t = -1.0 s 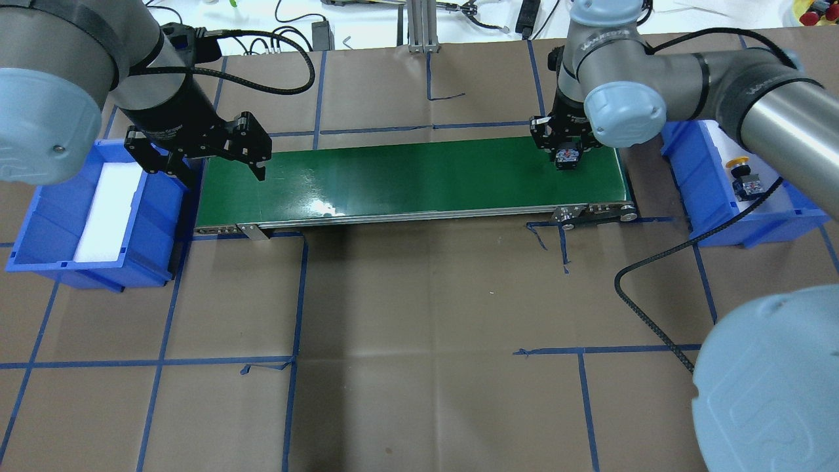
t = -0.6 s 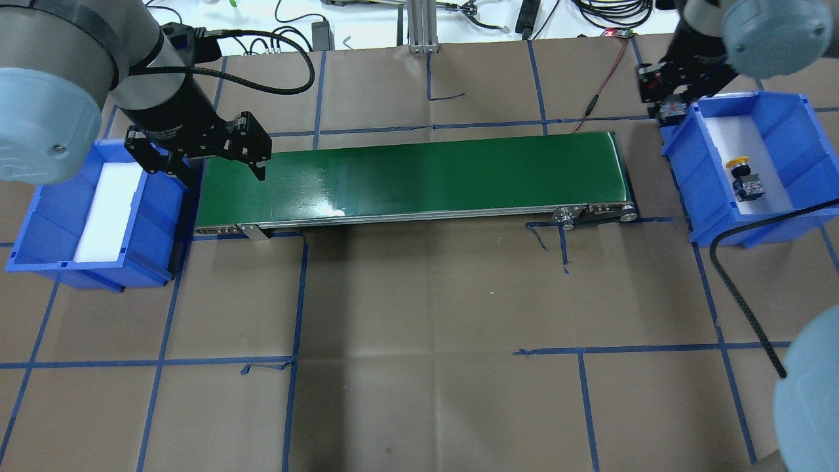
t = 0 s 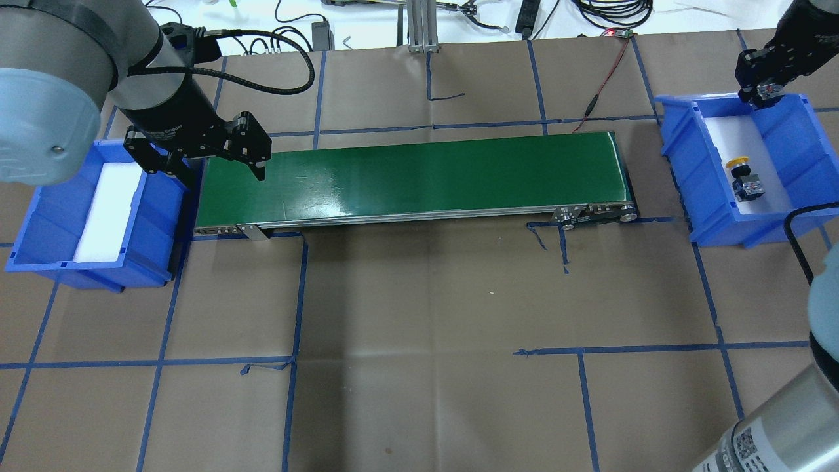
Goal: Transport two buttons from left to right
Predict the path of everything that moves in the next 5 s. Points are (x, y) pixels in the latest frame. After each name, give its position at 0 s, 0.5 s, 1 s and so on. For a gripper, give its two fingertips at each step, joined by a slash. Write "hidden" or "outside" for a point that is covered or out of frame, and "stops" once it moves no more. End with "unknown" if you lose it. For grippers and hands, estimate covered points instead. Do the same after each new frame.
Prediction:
red-capped push button: (767, 90) (751, 109) (737, 126) (728, 134) (721, 136) (720, 136) (720, 136) (720, 136) (720, 136) hidden hidden
robot's right gripper: (746, 95)/(771, 90) (736, 108)/(758, 104) (721, 128)/(741, 124) (715, 138)/(735, 135) (710, 138)/(736, 134) (715, 123)/(761, 116) (735, 101)/(791, 95) (716, 126)/(782, 134) (638, 146)/(709, 158) (589, 162)/(662, 170) (585, 164)/(658, 173)

